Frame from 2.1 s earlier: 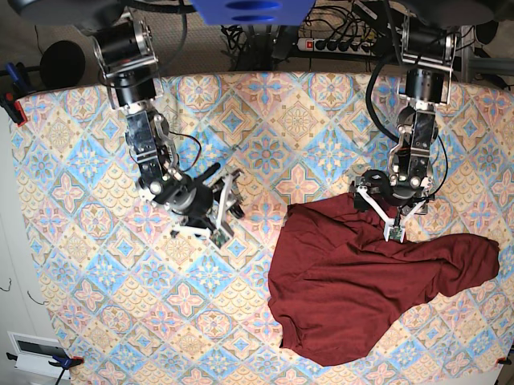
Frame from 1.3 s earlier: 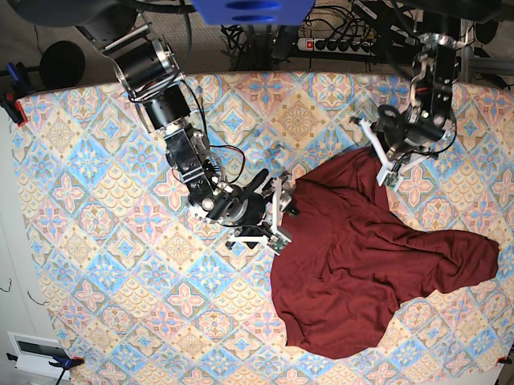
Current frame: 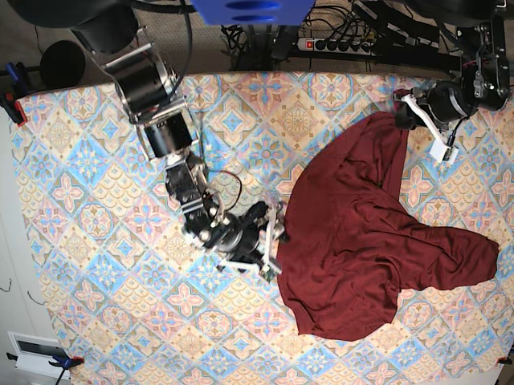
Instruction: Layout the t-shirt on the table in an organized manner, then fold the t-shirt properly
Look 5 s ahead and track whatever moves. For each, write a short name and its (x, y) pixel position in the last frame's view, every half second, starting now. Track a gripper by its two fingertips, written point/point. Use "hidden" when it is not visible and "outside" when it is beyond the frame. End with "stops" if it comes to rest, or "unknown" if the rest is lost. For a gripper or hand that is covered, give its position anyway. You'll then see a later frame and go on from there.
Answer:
dark red long-sleeved t-shirt: (365, 242) (365, 242) (365, 242) (365, 242) (362, 242) (347, 244) (324, 243) (275, 236) (259, 230) (256, 218) (258, 207)
robot's left gripper: (400, 115)/(398, 115) (386, 121)/(385, 121) (384, 122)/(382, 122) (384, 122)/(382, 122) (384, 131)/(383, 130) (383, 137)/(382, 136) (386, 156)/(385, 156) (411, 156)/(410, 156) (429, 138)/(427, 138) (506, 159)/(505, 159) outside
robot's right gripper: (282, 224)/(266, 239) (265, 234)/(247, 243) (302, 231)/(285, 240) (295, 222)/(278, 229) (294, 209)/(285, 214) (285, 204)/(284, 204) (193, 225)/(193, 226) (129, 228)/(128, 228) (100, 227)/(99, 227) stops

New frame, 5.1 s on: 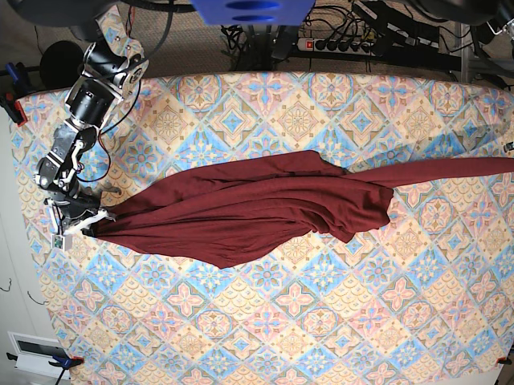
dark red long-sleeved t-shirt: (259, 205) (269, 204) stops
robot's left gripper: outside (469, 153)/(468, 153) (460, 157)/(456, 160) (453, 164)/(449, 167) (450, 164)/(446, 167) (429, 178)/(423, 182) (418, 193)/(396, 198) (406, 195)/(382, 195) (417, 189)/(394, 189) (432, 181)/(408, 178) (432, 173)/(407, 170)
robot's right gripper: (96, 225)/(96, 225) (112, 219)/(108, 219) (110, 209)/(96, 210) (185, 210)/(170, 214) (225, 208)/(211, 214) (242, 214)/(229, 225) (227, 211)/(213, 221) (237, 205)/(224, 215) (253, 201)/(240, 211) (255, 205)/(242, 216) (270, 208)/(258, 221)

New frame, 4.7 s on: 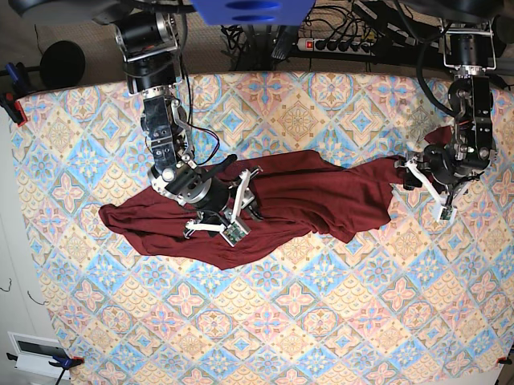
dark red long-sleeved t-shirt: (267, 204) (267, 204) (267, 204) (267, 204) (267, 204) (267, 204) (265, 206) (256, 207) (248, 203) (246, 201) (245, 200)
robot's left gripper: (432, 181)/(408, 178) (432, 173)/(408, 170) (431, 159)/(407, 156) (432, 149)/(409, 147) (450, 165)/(449, 165) (468, 183)/(467, 184) (461, 165)/(432, 170) (426, 174)/(397, 172) (407, 190)/(407, 190) (454, 247)/(454, 247) (425, 266)/(425, 266)
robot's right gripper: (256, 210)/(243, 221) (276, 212)/(264, 224) (281, 202)/(265, 224) (282, 210)/(266, 232) (286, 197)/(271, 221) (294, 181)/(282, 205) (264, 194)/(256, 210) (255, 204)/(252, 208) (222, 168)/(219, 172) (214, 165)/(211, 168) (211, 169)/(208, 172)

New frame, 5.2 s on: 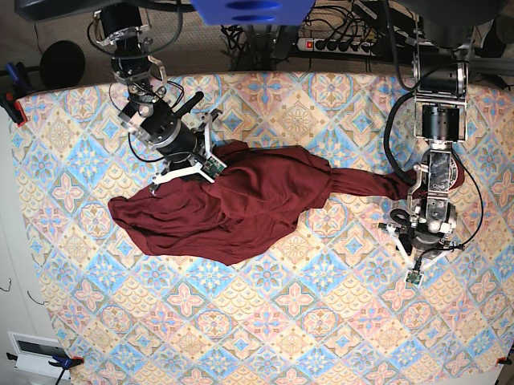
dark red long-sleeved t-shirt: (244, 200) (244, 200) (244, 200) (244, 200) (245, 201) (252, 212) (265, 231) (269, 238) stops
robot's left gripper: (421, 245)/(413, 243) (413, 234)/(389, 216) (401, 231)/(378, 204) (390, 218)/(369, 185) (380, 191)/(370, 172) (412, 273)/(410, 272) (432, 334)/(430, 334) (435, 315)/(415, 313) (395, 256)/(374, 253) (367, 207)/(335, 205) (324, 198)/(293, 199)
robot's right gripper: (206, 170)/(203, 174) (206, 171)/(203, 174) (207, 171)/(204, 174) (206, 173)/(203, 177) (206, 173)/(203, 177) (212, 173)/(209, 176) (216, 176)/(214, 179) (226, 165)/(224, 168) (233, 169)/(231, 172) (228, 199)/(226, 202) (204, 211)/(192, 223)

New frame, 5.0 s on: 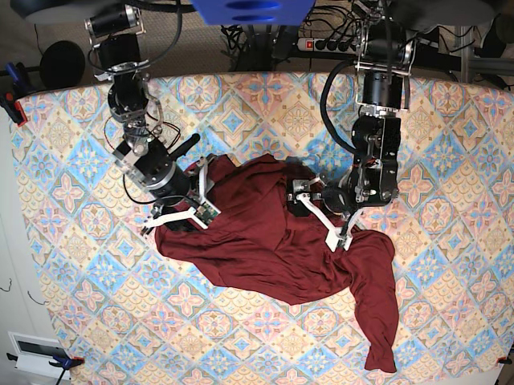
dark red long-sleeved t-shirt: (271, 239) (281, 237) (329, 225) (344, 223) (347, 222) (347, 222) (347, 222) (347, 222) (346, 222) (326, 229) (302, 235)
robot's left gripper: (324, 198)/(293, 199) (369, 210)/(367, 210) (506, 211)/(504, 212) outside outside/(507, 193) (508, 181)/(487, 197) (500, 174)/(479, 190) (500, 171)/(479, 187) (498, 174)/(478, 190) (498, 174)/(478, 190) (489, 190)/(467, 204)
robot's right gripper: (204, 211)/(192, 223) (199, 212)/(187, 225) (200, 214)/(188, 227) (211, 200)/(200, 213) (217, 231)/(206, 242) (255, 242)/(244, 251) (255, 247)/(243, 254) (255, 250)/(237, 257) (252, 237)/(238, 242) (231, 258)/(230, 258) (123, 271)/(122, 271)

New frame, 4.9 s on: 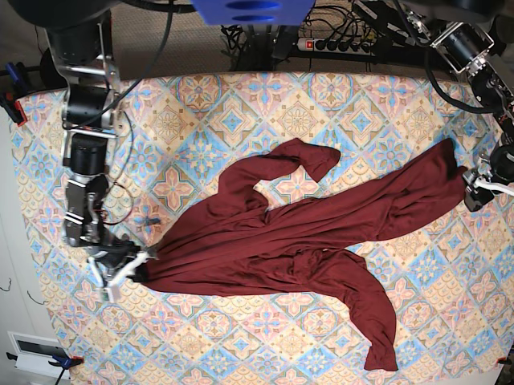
dark red long-sleeved t-shirt: (307, 235) (281, 234) (256, 234) (251, 233) (252, 233) (252, 233) (252, 233) (252, 237) (261, 241) (274, 251) (276, 249)
robot's left gripper: (488, 186)/(466, 200) (394, 225)/(368, 226) (294, 246)/(267, 244) (318, 247)/(290, 249) (331, 246)/(330, 245) (359, 266)/(358, 266) (408, 243)/(380, 238) (385, 213)/(374, 208) (429, 239)/(427, 238) (442, 283)/(435, 284) (449, 245)/(437, 248)
robot's right gripper: (146, 270)/(145, 270) (109, 243)/(108, 243) (106, 234)/(105, 234) (104, 236)/(103, 236) (104, 236)/(103, 236) (104, 236)/(103, 236) (103, 237)/(102, 237) (104, 237)/(103, 237) (105, 234)/(104, 234) (109, 255)/(98, 256) (112, 244)/(100, 246)

